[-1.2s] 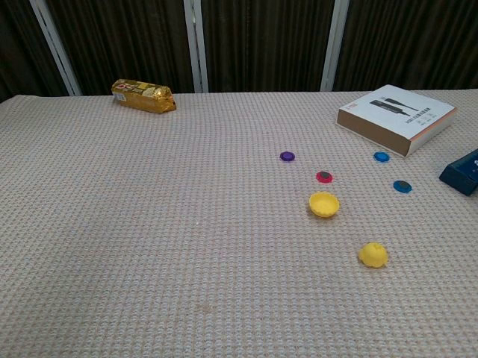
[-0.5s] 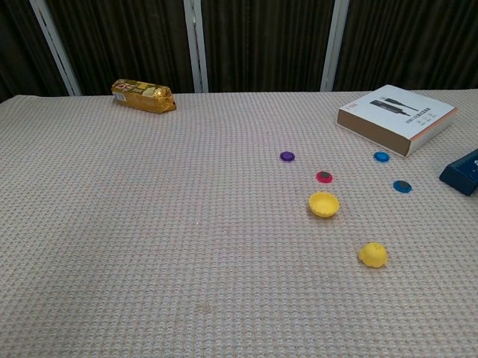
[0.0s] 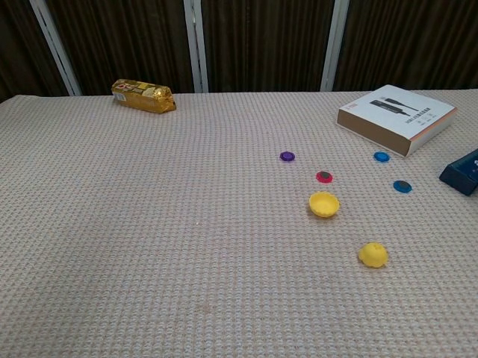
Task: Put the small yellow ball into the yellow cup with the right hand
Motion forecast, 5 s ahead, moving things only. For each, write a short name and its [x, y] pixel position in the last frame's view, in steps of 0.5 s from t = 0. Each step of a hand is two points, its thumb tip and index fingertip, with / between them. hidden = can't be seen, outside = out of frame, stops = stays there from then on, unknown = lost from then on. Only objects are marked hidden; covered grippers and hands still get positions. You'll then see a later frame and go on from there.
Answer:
small yellow ball: [373, 255] [373, 255] [373, 255] [373, 255] [373, 255] [373, 255] [373, 256] [374, 256] [372, 242] [352, 217] [320, 205]
right robot hand: outside outside [413, 264]/[386, 206] [382, 275]/[361, 223] [374, 274]/[356, 231] [379, 272]/[365, 239] [376, 271]/[367, 243] [375, 269]/[367, 243] [373, 256]/[366, 230] [353, 230]/[345, 206] [321, 217]/[314, 194]

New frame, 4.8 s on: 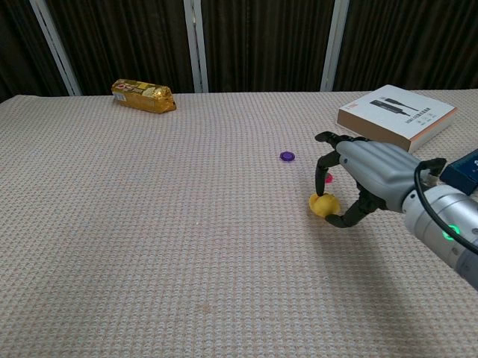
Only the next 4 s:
small yellow ball: [326, 206] [308, 204] [313, 199] [324, 195] [326, 200] stops
right robot hand: [327, 218]/[320, 195] [308, 216]/[302, 193] [313, 210]/[305, 188] [324, 204]/[317, 184] [326, 209]/[319, 189] [322, 212]/[316, 192] [322, 212]/[315, 191] [325, 211]/[317, 188] [343, 212]/[328, 177]

